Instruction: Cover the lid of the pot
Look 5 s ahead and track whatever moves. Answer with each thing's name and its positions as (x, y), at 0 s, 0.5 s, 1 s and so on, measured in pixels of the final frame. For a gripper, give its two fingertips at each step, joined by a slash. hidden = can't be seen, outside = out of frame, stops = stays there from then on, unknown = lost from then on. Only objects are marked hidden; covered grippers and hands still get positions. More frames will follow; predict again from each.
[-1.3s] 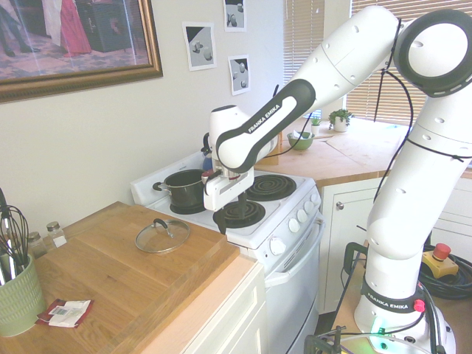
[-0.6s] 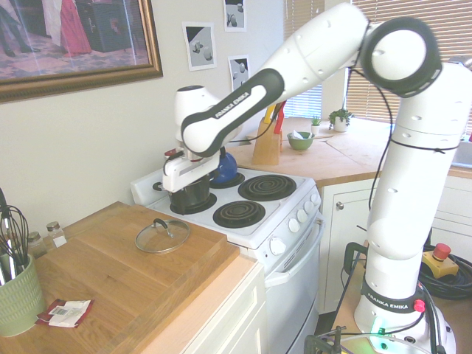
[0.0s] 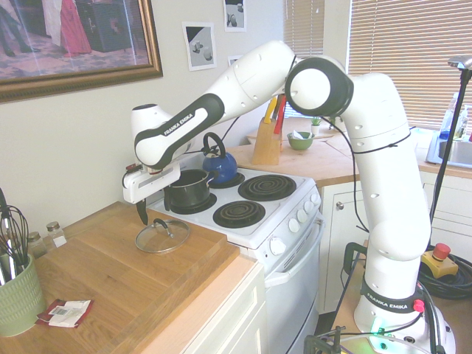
glass pot lid: (162, 235) (162, 235) (162, 235) (162, 235) (165, 233) (162, 223) (169, 188) (174, 183) (179, 179) (183, 175) (184, 177)
robot gripper: (146, 225)/(167, 211) (149, 229)/(171, 215) (153, 232)/(174, 218) (156, 232)/(170, 222) (160, 229)/(167, 224) (157, 219)/(163, 215) (163, 183)/(170, 180) (168, 178)/(175, 176) (174, 174)/(180, 172) (178, 171)/(184, 169) (180, 173)/(186, 170)

